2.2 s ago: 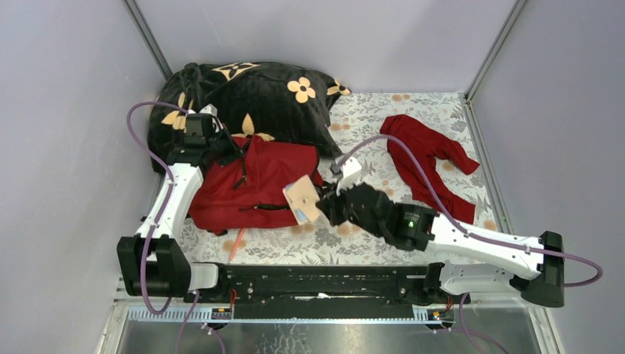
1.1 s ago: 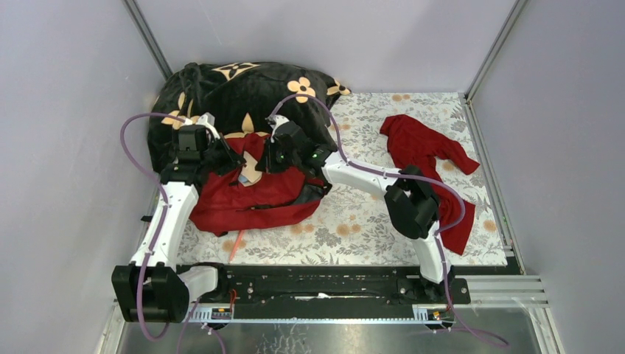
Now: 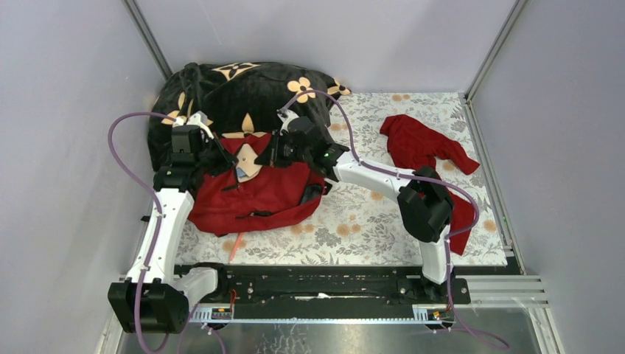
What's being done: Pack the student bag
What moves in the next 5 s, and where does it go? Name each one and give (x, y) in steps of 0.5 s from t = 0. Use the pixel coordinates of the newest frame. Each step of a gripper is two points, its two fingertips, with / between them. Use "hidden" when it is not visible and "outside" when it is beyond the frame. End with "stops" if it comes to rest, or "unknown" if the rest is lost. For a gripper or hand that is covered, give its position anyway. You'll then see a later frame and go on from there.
tan card wallet: (247, 162) (237, 166) (235, 169) (235, 169) (236, 170) (236, 172) hidden hidden hidden hidden hidden
robot's left gripper: (237, 158)/(237, 158) (240, 158)/(240, 158) (242, 158)/(242, 158) (242, 158)/(242, 158) (242, 158)/(242, 158) (244, 161)/(244, 161) (247, 166)/(272, 160) (227, 200)/(253, 191) (222, 182)/(249, 168) (193, 130)/(221, 111) (191, 136)/(218, 117)
robot's right gripper: (257, 161)/(257, 161) (240, 156)/(240, 156) (240, 170)/(253, 170) (255, 156)/(257, 156) (233, 167)/(233, 167) (256, 164)/(258, 164) (303, 189)/(310, 189) (317, 197)/(326, 197) (266, 228)/(280, 223) (231, 242)/(247, 238) (234, 244)/(247, 242)

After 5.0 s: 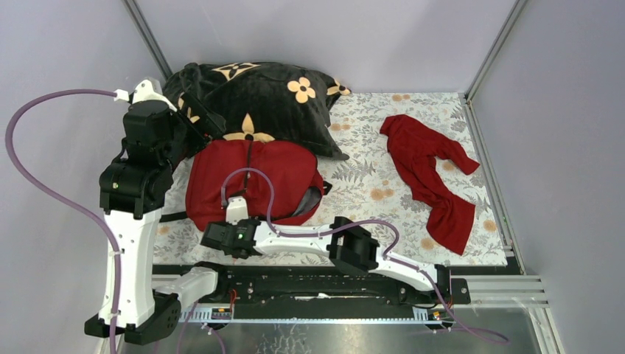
orange pen: hidden hidden (308, 252) (335, 229) (331, 197) (290, 165) (264, 169) hidden hidden hidden hidden
robot's left gripper: (192, 137)/(219, 118) (197, 139)/(224, 121) (209, 145)/(235, 129) (217, 150)/(245, 140) (234, 164)/(250, 164) (239, 160)/(239, 160) (237, 157)/(237, 157) (244, 158)/(244, 158) stops
robot's right gripper: (233, 244)/(245, 241) (247, 243)/(247, 243) (309, 247)/(309, 247) (346, 232)/(346, 232) (333, 195)/(333, 195) (289, 166)/(289, 166) (263, 169)/(263, 169) (240, 162)/(240, 162) (237, 165)/(245, 167) (245, 167)/(246, 167) (233, 170)/(233, 170)

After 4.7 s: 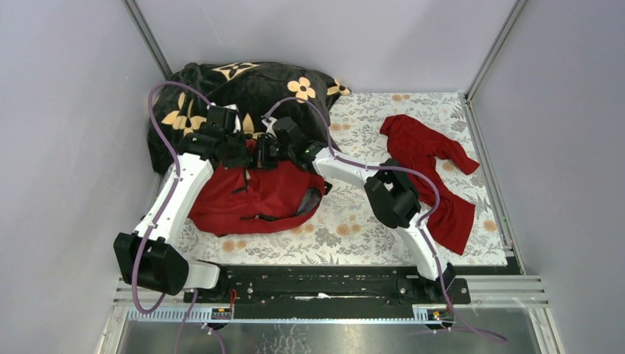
robot's left gripper: (247, 162)/(247, 162) (246, 161)/(246, 161) (247, 164)/(247, 164) (249, 165)/(249, 165) (251, 171)/(269, 166) (251, 152)/(263, 149) (237, 151)/(250, 147) (237, 151)/(248, 147) (231, 162)/(240, 158) (233, 172)/(240, 169) (238, 168)/(245, 165)
robot's right gripper: (243, 168)/(243, 168) (236, 172)/(236, 172) (250, 164)/(256, 165) (254, 165)/(263, 165) (277, 174)/(286, 173) (289, 174)/(300, 174) (252, 176)/(263, 174) (263, 177)/(274, 174) (264, 180)/(276, 178) (262, 182)/(276, 179) (269, 178)/(269, 178)

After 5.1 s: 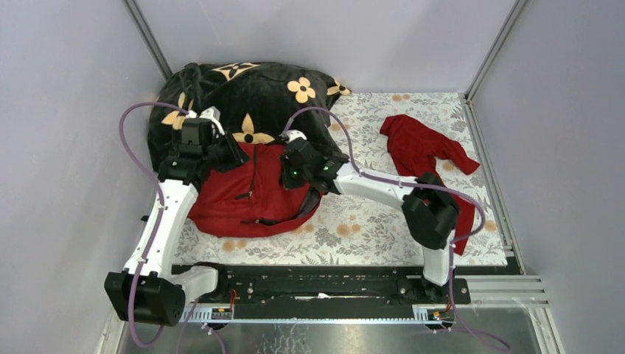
red backpack: (257, 190) (257, 190) (257, 190) (257, 190) (257, 190) (257, 189) (257, 190) (260, 192) (269, 194) (289, 196) (291, 196)
robot's left gripper: (241, 160)/(248, 157) (242, 162)/(249, 159) (232, 160)/(239, 157) (236, 166)/(243, 163) (235, 167)/(242, 164) (233, 167)/(241, 164) (233, 166)/(241, 163) (235, 166)/(242, 163) (242, 174)/(250, 171) (274, 174)/(285, 173) (292, 175)/(298, 176)
robot's right gripper: (281, 182)/(281, 182) (274, 178)/(286, 175) (258, 178)/(265, 175) (275, 179)/(275, 179) (255, 173)/(265, 168) (255, 168)/(255, 168) (259, 179)/(272, 172) (278, 185)/(278, 185) (301, 190)/(301, 190) (319, 185)/(319, 185) (326, 195)/(336, 193)

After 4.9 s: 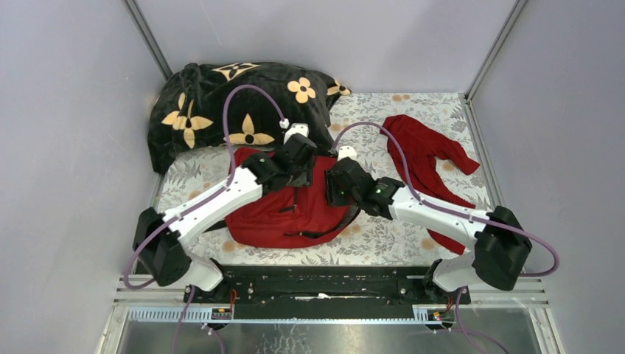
robot's left gripper: (292, 175)/(306, 176) (272, 177)/(272, 177) (272, 180)/(272, 180) (277, 180)/(277, 180) (291, 178)/(301, 177) (279, 186)/(291, 190) (283, 213)/(294, 218) (284, 214)/(286, 215) (287, 208)/(287, 208) (288, 194)/(288, 194) (286, 165)/(286, 165)
robot's right gripper: (326, 196)/(335, 193) (310, 187)/(319, 185) (278, 178)/(292, 176) (288, 174)/(288, 174) (302, 175)/(306, 175) (311, 191)/(323, 188) (299, 212)/(313, 205) (294, 216)/(307, 208) (297, 214)/(297, 214) stops

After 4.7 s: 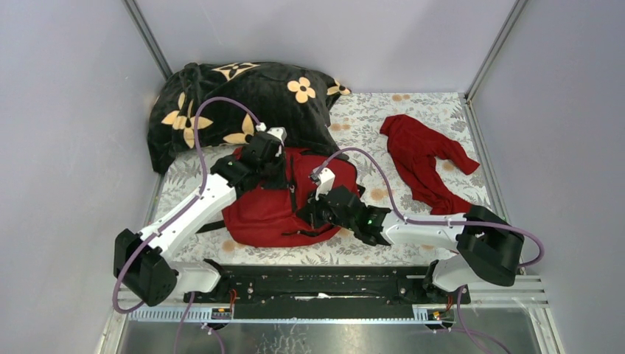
robot's left gripper: (286, 182)/(286, 182) (284, 153)/(284, 153) (288, 145)/(288, 145) (283, 132)/(301, 132) (290, 211)/(309, 218) (289, 233)/(299, 238) (291, 229)/(299, 232) (304, 237)/(304, 237) (323, 247)/(330, 250) (302, 235)/(314, 235) (293, 237)/(302, 234)
robot's right gripper: (298, 213)/(298, 213) (300, 214)/(300, 214) (303, 213)/(303, 213) (305, 212)/(321, 204) (335, 219)/(356, 217) (346, 214)/(367, 215) (345, 219)/(365, 219) (343, 223)/(363, 224) (341, 231)/(360, 233) (326, 239)/(344, 235) (315, 247)/(330, 239)

